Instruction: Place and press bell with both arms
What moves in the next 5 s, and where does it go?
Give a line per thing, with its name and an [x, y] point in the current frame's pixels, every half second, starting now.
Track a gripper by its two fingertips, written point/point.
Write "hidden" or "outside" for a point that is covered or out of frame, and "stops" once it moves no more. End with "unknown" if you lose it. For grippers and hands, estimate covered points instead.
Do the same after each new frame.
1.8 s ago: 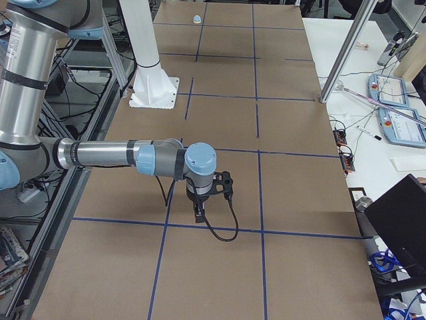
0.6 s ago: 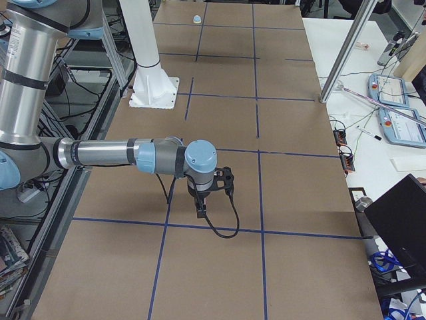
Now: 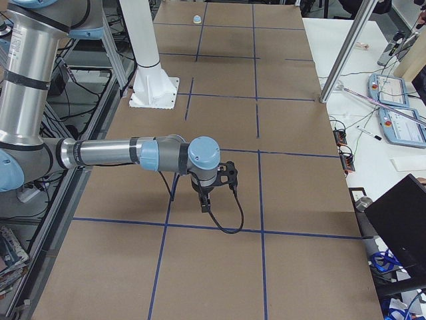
small blue and white bell: [197, 19] [197, 19] [197, 19] [197, 19] [197, 19] [197, 19] [197, 19] [198, 20] [201, 23] [211, 35] [222, 47]
robot's left gripper: outside [213, 0]/[210, 6] [208, 7]/[204, 12] [203, 11]/[200, 15] [199, 14]/[195, 18] [198, 16]/[194, 19] [198, 17]/[193, 21] [197, 18]/[193, 21] [201, 21]/[197, 24] [212, 27]/[210, 29] [224, 41]/[223, 43]

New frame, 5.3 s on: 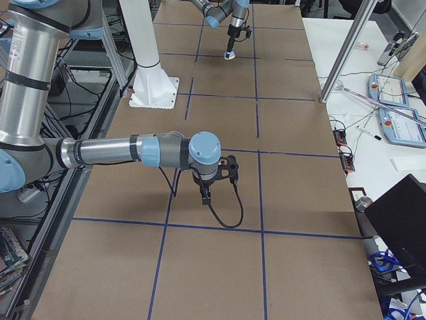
small blue and white bell: [229, 55] [237, 77] [240, 86] [242, 92] [243, 96] stops
robot's left gripper: [227, 55]/[226, 58] [234, 77]/[235, 82] [237, 90]/[239, 96] [237, 91]/[240, 97] [238, 88]/[242, 96] [237, 71]/[242, 77] [233, 50]/[237, 55] [224, 39]/[227, 44] [221, 37]/[223, 42] stops
robot's right gripper: [203, 176]/[206, 198] [203, 176]/[205, 198] [203, 176]/[205, 198] [203, 174]/[205, 197] [205, 170]/[208, 192] [229, 133]/[229, 151] [231, 91]/[230, 104] [235, 80]/[234, 85] [241, 86]/[241, 86] [244, 89]/[244, 89] [244, 89]/[244, 89]

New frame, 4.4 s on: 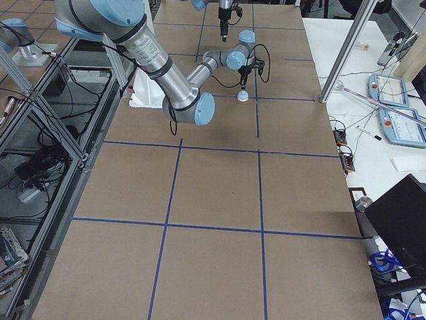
robot's left gripper: [221, 37]/[223, 42] [221, 37]/[223, 42] [221, 37]/[223, 42] [221, 37]/[223, 42] [221, 37]/[223, 42] [221, 37]/[223, 42] [221, 37]/[223, 42] [220, 40]/[221, 45] [225, 54]/[226, 60] [232, 74]/[235, 83] [236, 73]/[238, 81]
robot's right gripper: [243, 89]/[243, 89] [244, 89]/[244, 89] [244, 90]/[244, 90] [244, 91]/[244, 91] [243, 93]/[243, 93] [242, 93]/[242, 93] [241, 88]/[241, 88] [242, 97]/[242, 97] [241, 113]/[241, 117] [234, 121]/[236, 136] [233, 122]/[235, 138]

